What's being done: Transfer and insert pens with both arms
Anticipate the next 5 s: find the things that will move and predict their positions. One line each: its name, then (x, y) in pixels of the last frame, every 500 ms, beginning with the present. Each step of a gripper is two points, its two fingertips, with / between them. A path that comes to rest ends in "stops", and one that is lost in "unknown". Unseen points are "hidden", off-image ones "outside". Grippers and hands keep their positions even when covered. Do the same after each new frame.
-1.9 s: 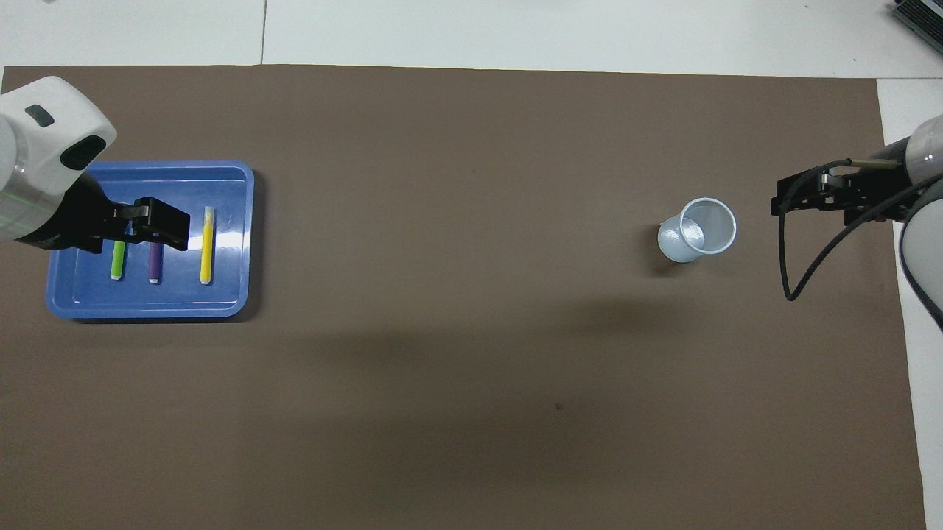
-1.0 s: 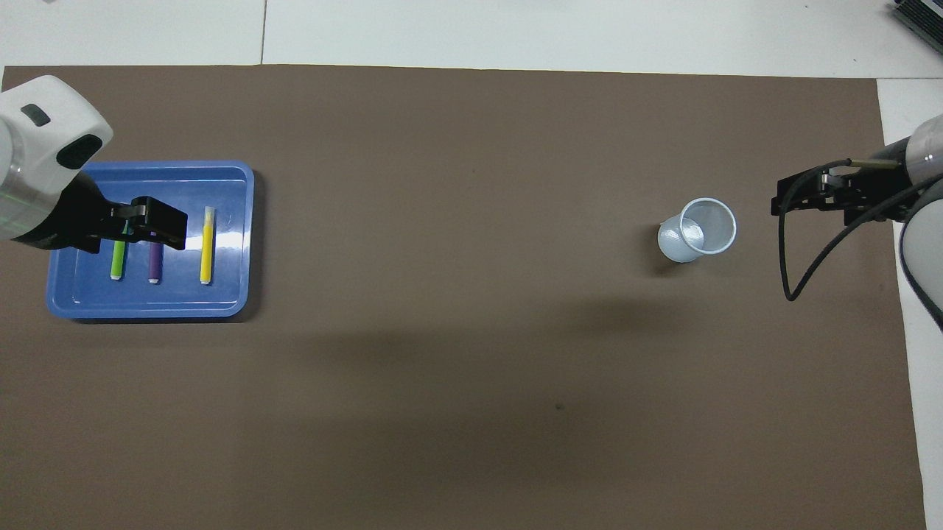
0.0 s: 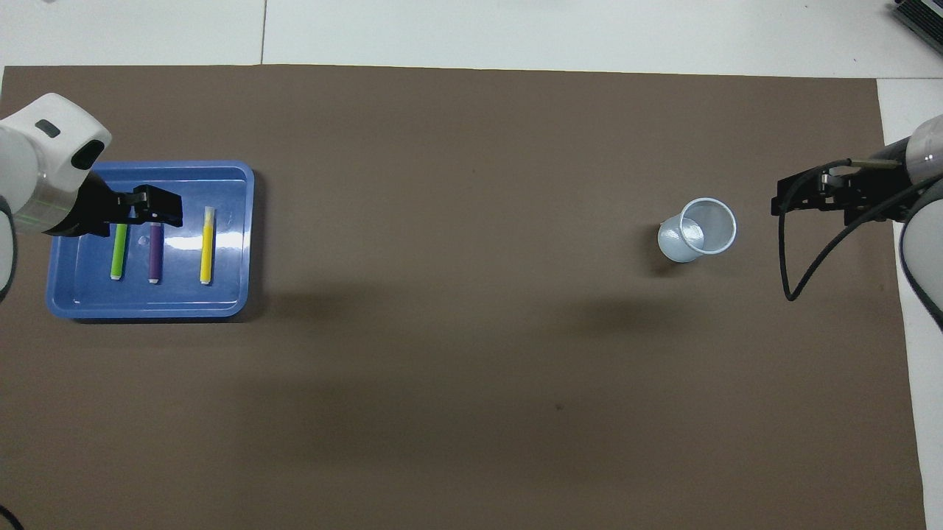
yellow pen: (206, 246) (206, 246) (206, 246) (206, 246) (206, 246) (210, 246) (207, 239) (232, 225) (310, 230) (396, 233) (476, 215)
robot's left gripper: (176, 217)/(107, 227) (197, 212)/(140, 220) (221, 228)/(169, 234) (226, 239)/(181, 242) (227, 242)/(190, 244) (217, 243)/(206, 244) (212, 240)/(203, 240) (230, 221)/(221, 224) (307, 219)/(300, 226) (395, 224)/(391, 235) (470, 203)/(470, 215)
robot's right gripper: (845, 217)/(776, 207) (843, 219)/(774, 210) (836, 231)/(768, 222) (836, 232)/(767, 223) (835, 232)/(767, 223) (835, 232)/(767, 223) (835, 232)/(767, 224) (832, 233)/(764, 224) (747, 232)/(695, 214) (644, 207)/(601, 183) (604, 219)/(560, 203)

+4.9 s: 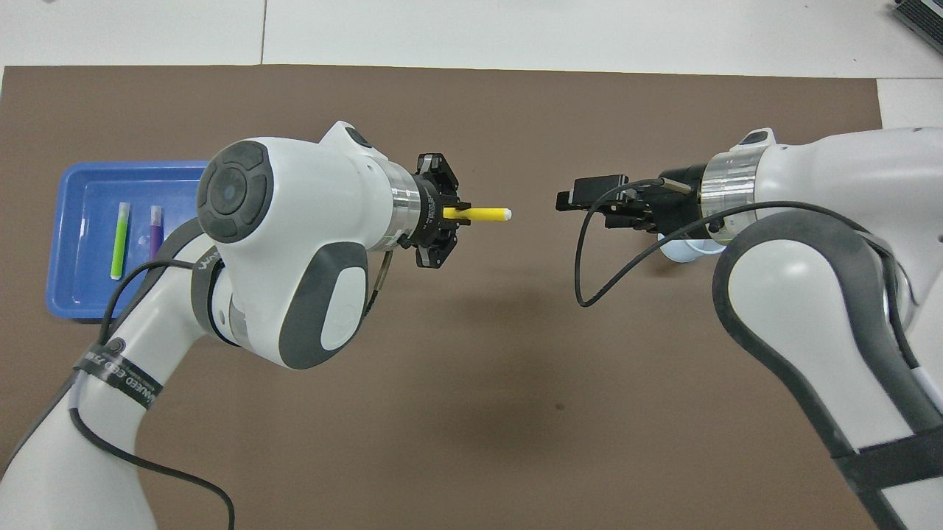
yellow pen: (469, 215) (522, 217) (565, 219) (564, 216) (570, 216) (570, 215) (570, 215) (573, 214) (585, 216) (665, 227) (739, 232)
robot's left gripper: (464, 206)/(463, 218) (526, 208)/(528, 220) (551, 211)/(554, 223) (553, 209)/(555, 221) (558, 209)/(561, 221) (559, 206)/(561, 218) (559, 205)/(562, 217) (560, 204)/(563, 217) (544, 184)/(556, 240) (484, 150)/(505, 216) (422, 143)/(430, 209)
robot's right gripper: (605, 219)/(560, 202) (599, 214)/(561, 203) (599, 207)/(567, 199) (602, 207)/(578, 201) (600, 205)/(579, 200) (596, 205)/(580, 201) (592, 203)/(582, 201) (593, 203)/(583, 200) (618, 203)/(608, 202) (681, 215)/(669, 216) (778, 212)/(766, 215)

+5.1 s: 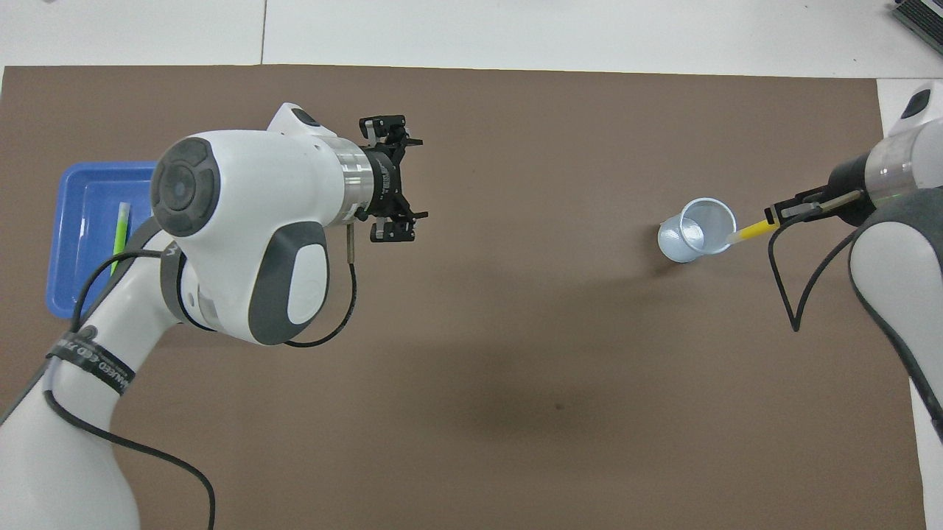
yellow pen: (748, 233) (741, 222) (727, 221) (705, 234) (690, 226) (685, 233) stops
robot's left gripper: (411, 143)/(416, 209) (326, 149)/(310, 211) (256, 157)/(223, 209) (219, 187)/(163, 217) (162, 203)/(95, 214) (159, 191)/(92, 202) (140, 194)/(71, 192) (135, 200)/(68, 196) (133, 216)/(68, 215) (152, 228)/(95, 229) (172, 237)/(119, 241)
robot's right gripper: (784, 212)/(772, 215) (771, 203)/(760, 207) (756, 199)/(745, 202) (771, 197)/(725, 209) (830, 200)/(769, 217) (843, 217)/(780, 235) (840, 223)/(777, 239) stops

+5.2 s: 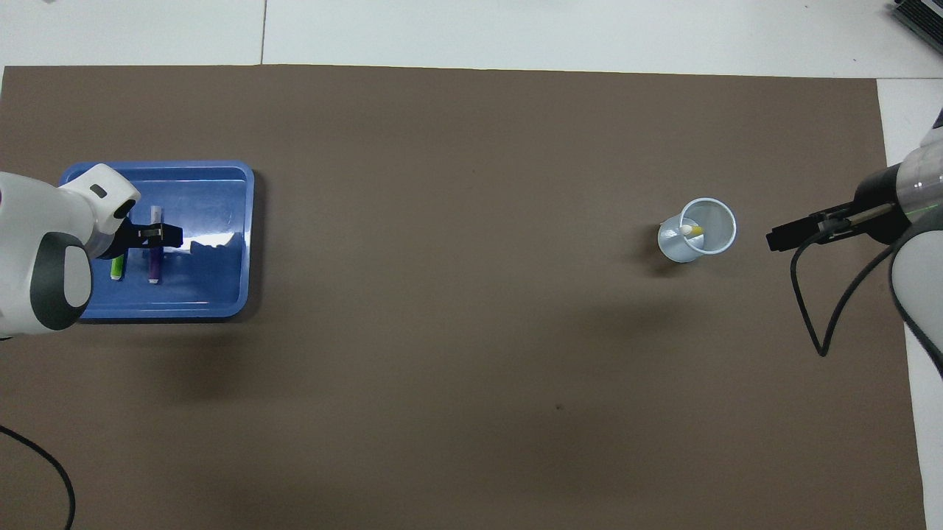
purple pen: (155, 244) (155, 244) (156, 244) (160, 244) (164, 243) (168, 230) (204, 222) (259, 222) (349, 225) (441, 209) (514, 212)
robot's left gripper: (175, 239)/(125, 243) (179, 244)/(133, 247) (185, 246)/(143, 247) (168, 244)/(156, 245) (168, 246)/(159, 246) (171, 227)/(161, 228) (208, 217)/(199, 220) (266, 215)/(258, 222) (356, 218)/(352, 228) (440, 200)/(441, 212) (512, 203)/(514, 215)
robot's right gripper: (836, 225)/(773, 241) (836, 226)/(775, 241) (840, 225)/(775, 240) (840, 225)/(776, 240) (849, 225)/(785, 240) (856, 232)/(792, 245) (852, 233)/(790, 244) (784, 227)/(737, 227) (690, 209)/(651, 196) (635, 193)/(601, 174) (621, 207)/(586, 199)

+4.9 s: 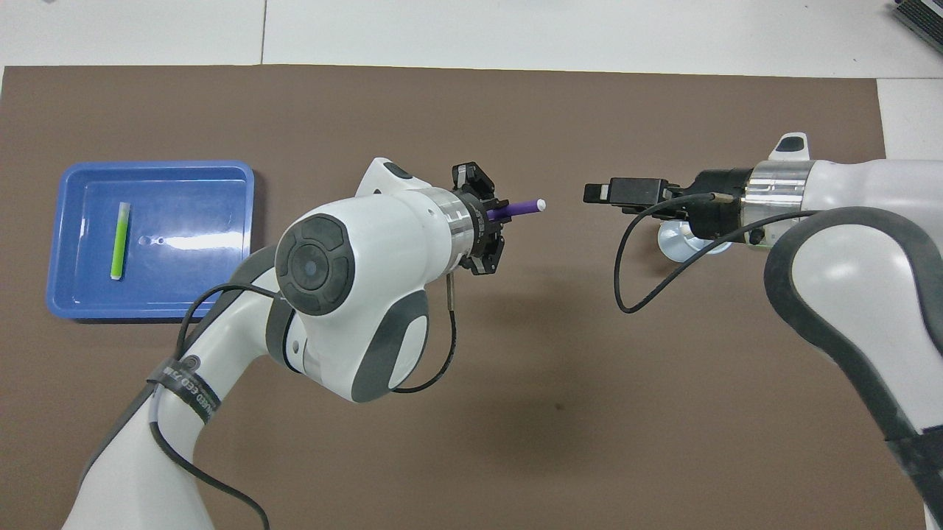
purple pen: (505, 211) (562, 221) (569, 222) (583, 215) (592, 228) (595, 228) (594, 225) (597, 224) (612, 226) (658, 225) (724, 217)
robot's left gripper: (503, 203)/(505, 215) (558, 212)/(561, 224) (564, 214)/(567, 226) (576, 207)/(579, 219) (585, 218)/(587, 230) (588, 218)/(590, 230) (587, 215)/(590, 227) (587, 214)/(590, 226) (584, 200)/(591, 234) (508, 151)/(529, 216) (450, 119)/(478, 183)
robot's right gripper: (621, 205)/(586, 194) (624, 221)/(589, 220) (630, 220)/(595, 222) (624, 220)/(597, 221) (624, 214)/(600, 215) (626, 214)/(602, 216) (618, 215)/(606, 216) (615, 214)/(605, 215) (628, 213)/(619, 213) (686, 216)/(675, 219) (763, 206)/(752, 208)

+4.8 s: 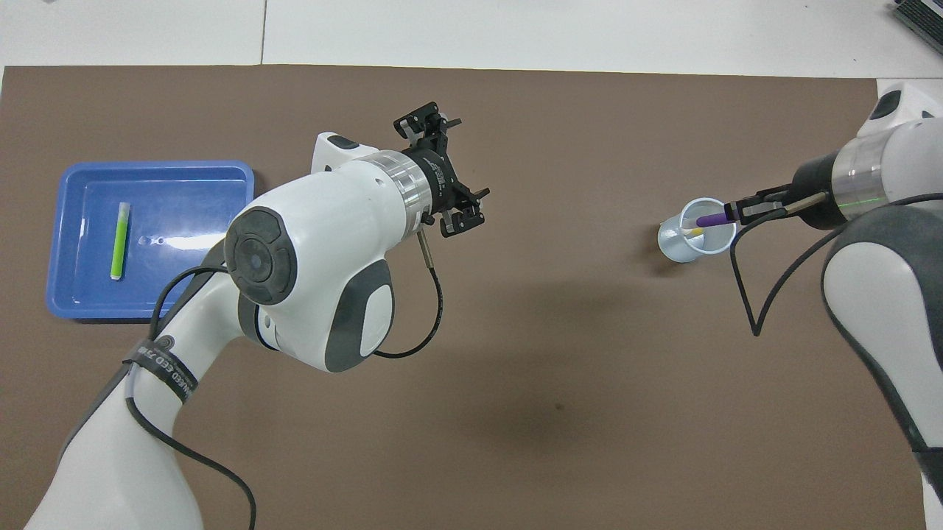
robot's left gripper: (456, 123)/(483, 187) (445, 122)/(468, 188) (356, 124)/(358, 191) (317, 143)/(293, 201) (236, 155)/(190, 194) (178, 167)/(120, 184) (134, 190)/(71, 191) (126, 204)/(68, 203) (137, 214)/(90, 213) (138, 218)/(93, 218) (139, 222)/(97, 222)
robot's right gripper: (739, 208)/(728, 211) (760, 202)/(748, 205) (742, 205)/(732, 208) (774, 195)/(724, 206) (874, 205)/(806, 216) (863, 214)/(795, 227) (860, 217)/(793, 230) (869, 220)/(800, 233) (868, 225)/(799, 239) stops

